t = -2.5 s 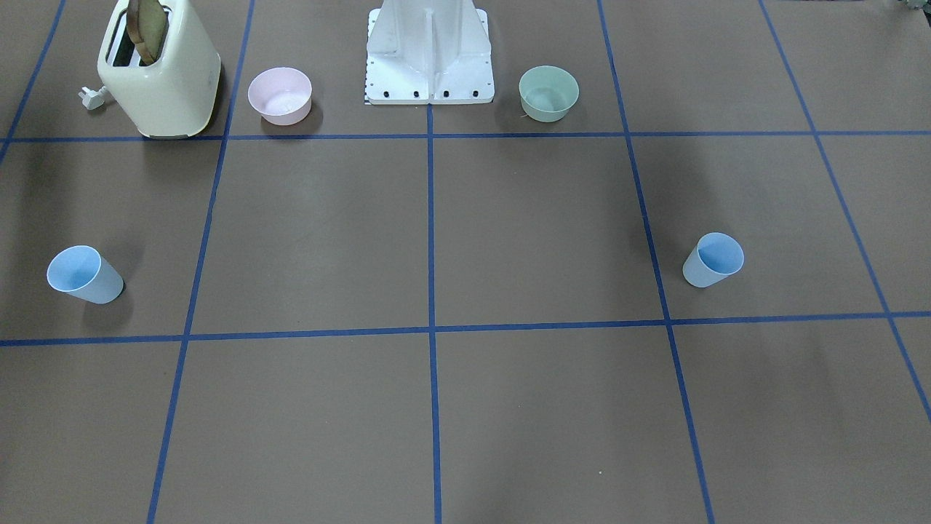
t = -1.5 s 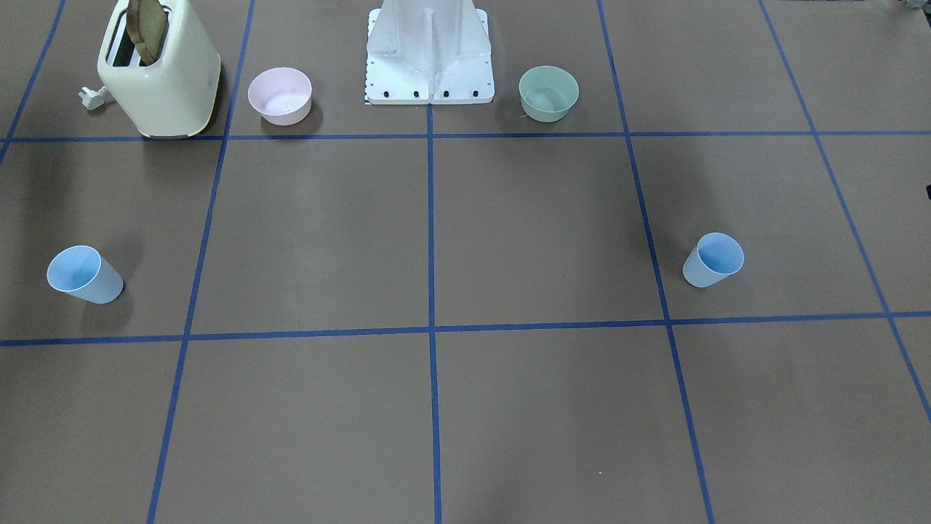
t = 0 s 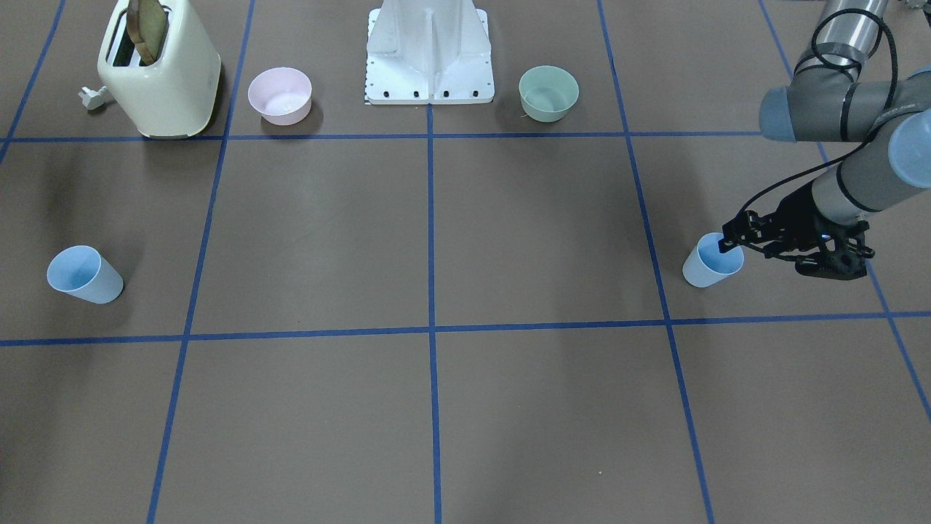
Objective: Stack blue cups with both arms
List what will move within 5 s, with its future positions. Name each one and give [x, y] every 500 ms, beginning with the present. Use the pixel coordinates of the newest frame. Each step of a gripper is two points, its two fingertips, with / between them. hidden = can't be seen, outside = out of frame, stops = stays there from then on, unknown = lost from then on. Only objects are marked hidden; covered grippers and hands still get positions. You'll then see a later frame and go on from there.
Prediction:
light blue cup: [713, 259] [706, 256] [700, 252] [692, 252] [656, 253] [587, 251] [517, 249] [482, 247] [463, 243] [443, 240] [435, 238]
robot's left gripper: [765, 254]/[721, 248] [744, 253]/[711, 249] [731, 252]/[708, 248] [711, 251]/[710, 251] [672, 260]/[671, 260] [590, 251]/[589, 250] [531, 246]/[529, 246] [490, 242]/[488, 242] [471, 240]/[469, 240] [461, 236]/[460, 236] [457, 235]/[456, 234]
robot's right gripper: outside outside outside outside outside [7, 235]/outside [24, 246]/outside [36, 255]/outside [50, 263]/[0, 277] [64, 271]/[15, 285] [72, 273]/[28, 286]

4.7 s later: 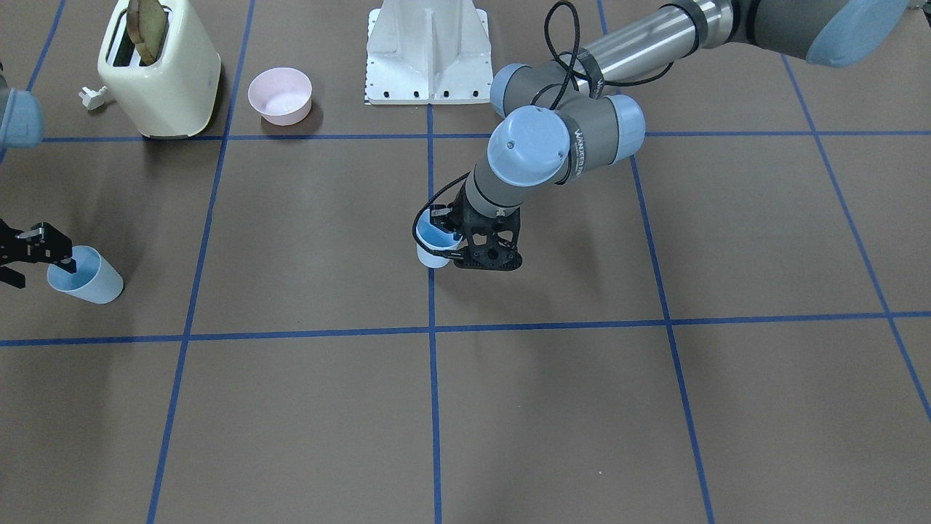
light blue cup: [84, 275] [84, 275] [84, 275] [88, 274] [101, 272] [115, 270] [172, 251] [240, 229] [298, 217] [351, 214] [400, 220]
robot's left gripper: [460, 235]/[459, 235] [457, 234]/[455, 234] [456, 234]/[454, 234] [466, 237]/[437, 232] [487, 243]/[440, 236] [541, 255]/[490, 247] [627, 266]/[574, 256] [708, 279]/[654, 265] [741, 282]/[687, 265] stops
robot's right gripper: [67, 272]/[19, 286] [73, 273]/[31, 286] [74, 274]/[39, 284] [61, 279]/[58, 280] [64, 279]/[62, 280] [82, 280]/[80, 281] [110, 262]/[109, 263] [202, 237]/[200, 238] [280, 218]/[278, 218] [335, 222]/[333, 223] [377, 225]/[375, 226]

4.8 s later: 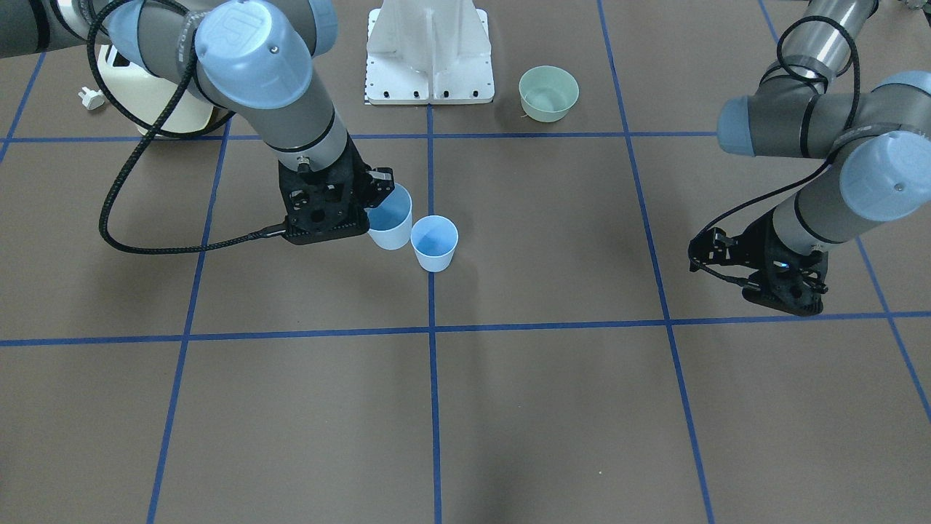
light blue cup: [387, 217] [420, 225] [427, 224] [432, 223] [433, 230] [432, 239] stops
robot's left gripper: [747, 282]/[694, 266] [747, 283]/[694, 267] [747, 283]/[694, 267] [746, 283]/[694, 267] [746, 282]/[693, 267] [745, 282]/[692, 266] [750, 285]/[696, 269] [803, 295]/[746, 278] outside/[869, 269] outside outside
robot's right gripper: [359, 222]/[358, 223] [395, 231]/[393, 232] [405, 230]/[403, 230] [408, 227]/[407, 227] [410, 225]/[409, 225] [418, 223]/[398, 227] [430, 222]/[373, 233] [349, 256]/[286, 264] [222, 296]/[151, 302] [48, 316]/outside outside

